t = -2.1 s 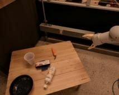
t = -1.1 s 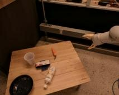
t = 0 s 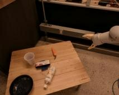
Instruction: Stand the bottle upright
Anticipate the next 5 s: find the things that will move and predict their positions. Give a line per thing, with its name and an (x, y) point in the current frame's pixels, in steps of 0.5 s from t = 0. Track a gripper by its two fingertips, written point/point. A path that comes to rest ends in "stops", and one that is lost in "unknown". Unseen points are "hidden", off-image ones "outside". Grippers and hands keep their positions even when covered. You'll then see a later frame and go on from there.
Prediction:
robot's right gripper: (87, 47)/(82, 36) (87, 47)/(81, 36) (82, 53)/(73, 43) (75, 54)/(65, 45) (75, 53)/(65, 45) (68, 57)/(54, 52) (57, 65)/(42, 63) (52, 70)/(39, 67) (58, 73)/(46, 68) (53, 77)/(40, 73) (53, 79)/(40, 76)

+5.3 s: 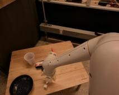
clear plastic bottle with white cap: (50, 77) (50, 77) (50, 77) (50, 77) (50, 77) (50, 77) (50, 77) (49, 77) (52, 74) (55, 72) (57, 69)
robot's right gripper: (53, 80)/(41, 75) (53, 81)/(40, 77) (52, 81)/(40, 77) (54, 79)/(42, 75) (53, 80)/(40, 77) (53, 81)/(41, 78) (53, 81)/(41, 78) (50, 81)/(44, 80) (47, 81)/(46, 81) (52, 76)/(51, 76) (57, 71)/(56, 70)

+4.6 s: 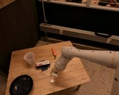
clear plastic bottle with white cap: (56, 71) (58, 69) (59, 67) (59, 67) (62, 67) (63, 67) (64, 66) (64, 66) (63, 65) (64, 64) (63, 62)
robot's right gripper: (53, 75)/(53, 74) (57, 71)/(56, 70) (56, 71)/(56, 70) (56, 71)/(56, 70) (59, 70)/(58, 69) (60, 68)/(60, 68) (60, 69)/(60, 68) (60, 69)/(59, 68) (59, 65)/(59, 65) (60, 64)/(60, 63) (60, 61)/(60, 60)

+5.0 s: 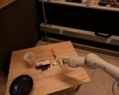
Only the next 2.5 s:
clear plastic bottle with white cap: (63, 62) (60, 60) (59, 60) (59, 60) (60, 61) (61, 60)
robot's right gripper: (60, 61)/(60, 60) (57, 59)/(57, 58) (57, 59)/(57, 58) (57, 59)/(57, 58) (57, 59)/(57, 58) (60, 57)/(60, 56)

